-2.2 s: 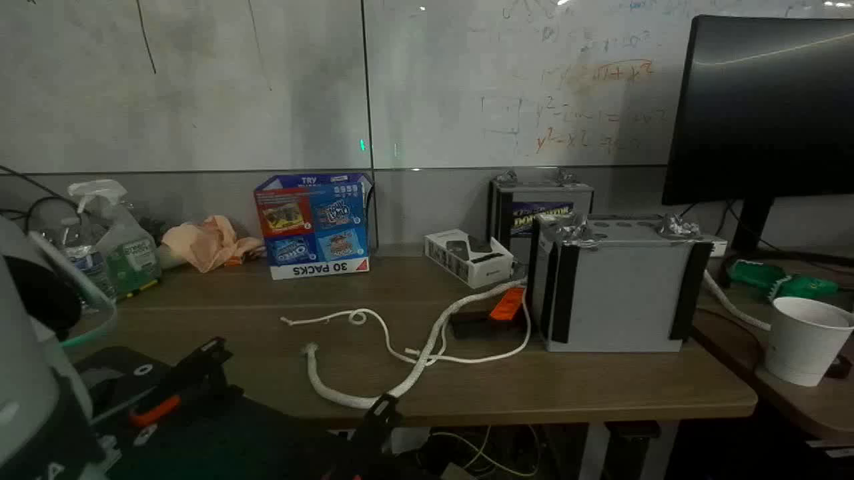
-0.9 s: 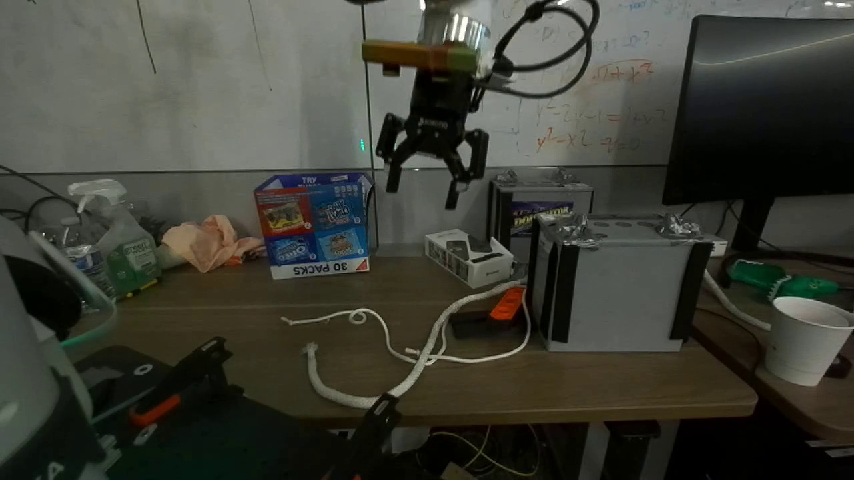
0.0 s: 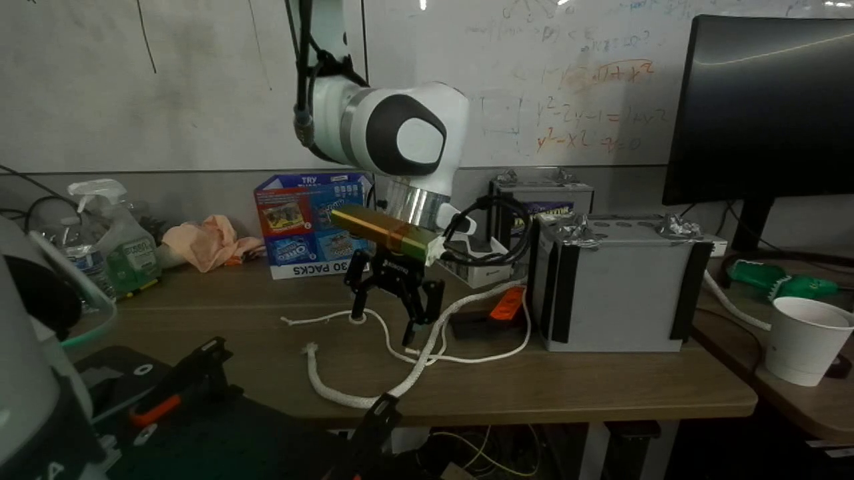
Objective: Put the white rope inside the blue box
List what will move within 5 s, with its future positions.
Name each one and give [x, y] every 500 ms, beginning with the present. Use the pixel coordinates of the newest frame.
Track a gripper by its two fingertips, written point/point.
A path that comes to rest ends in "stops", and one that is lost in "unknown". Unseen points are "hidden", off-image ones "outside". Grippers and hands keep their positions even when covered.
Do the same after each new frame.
thick white rope: [414, 347] [414, 347] [414, 347] [414, 347] [414, 347] [414, 347] [415, 347] [416, 345] [416, 338] [416, 299] [396, 212]
thin white rope: [414, 332] [414, 332] [414, 332] [414, 332] [414, 332] [414, 332] [415, 333] [415, 330] [413, 319] [403, 295] [385, 239]
gripper: [406, 343]/[358, 319] [425, 364]/[380, 340] [438, 358]/[396, 334] [440, 367]/[401, 340] [445, 367]/[409, 339] [449, 371]/[413, 343] [449, 373]/[416, 346] [439, 366]/[425, 356] [438, 360]/[433, 357] [429, 271]/[423, 269] [395, 159]/[389, 158]

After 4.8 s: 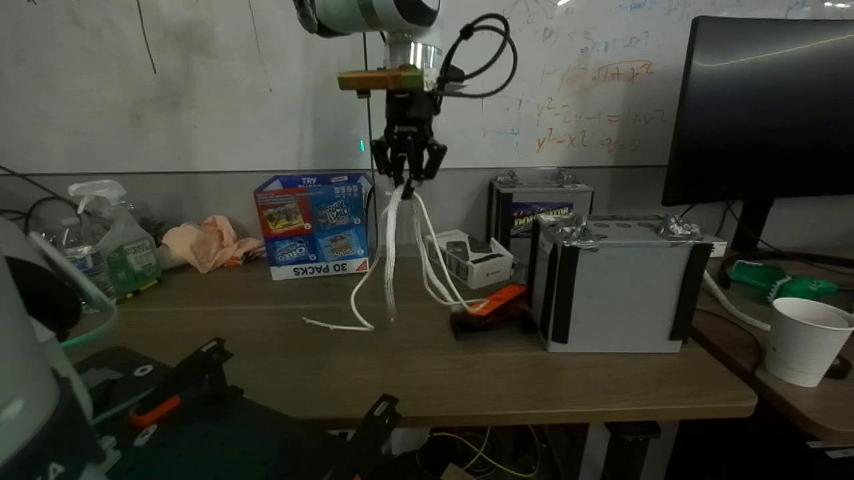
thick white rope: [416, 255] [367, 149] [335, 69] [308, 51] [283, 41] [267, 34] [290, 44] [294, 64] [288, 91] [292, 105] [296, 119]
thin white rope: [392, 271] [375, 191] [349, 105] [308, 90] [284, 78] [269, 70] [291, 76] [299, 92] [296, 113] [297, 124] [299, 135]
gripper: [410, 204]/[404, 203] [372, 89]/[367, 88] [340, 7]/[336, 6] outside outside outside outside [292, 13]/[289, 10] [290, 44]/[287, 41] [298, 70]/[295, 67] [301, 78]/[298, 75]

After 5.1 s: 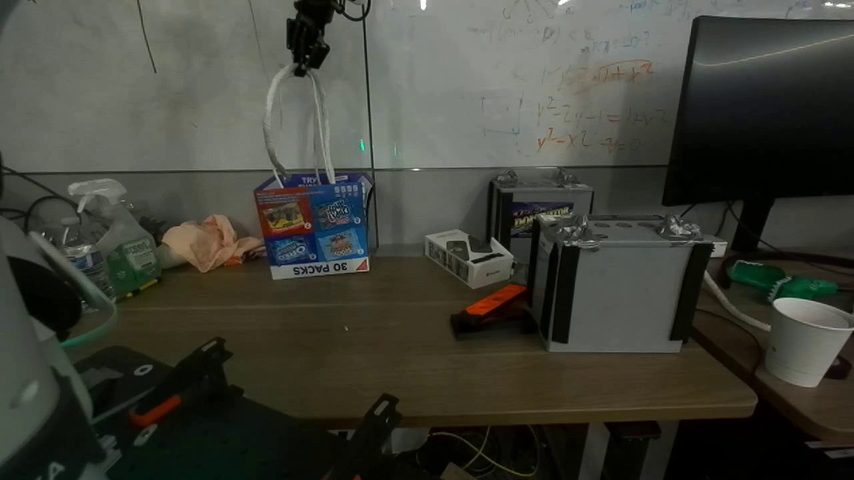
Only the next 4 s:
gripper: [301, 78]/[298, 76] [306, 80]/[301, 76] [324, 82]/[306, 69] [366, 44]/[326, 45] [430, 50]/[369, 52] [442, 61]/[373, 66] [397, 53]/[321, 54] [384, 39]/[305, 37] [383, 39]/[303, 36]

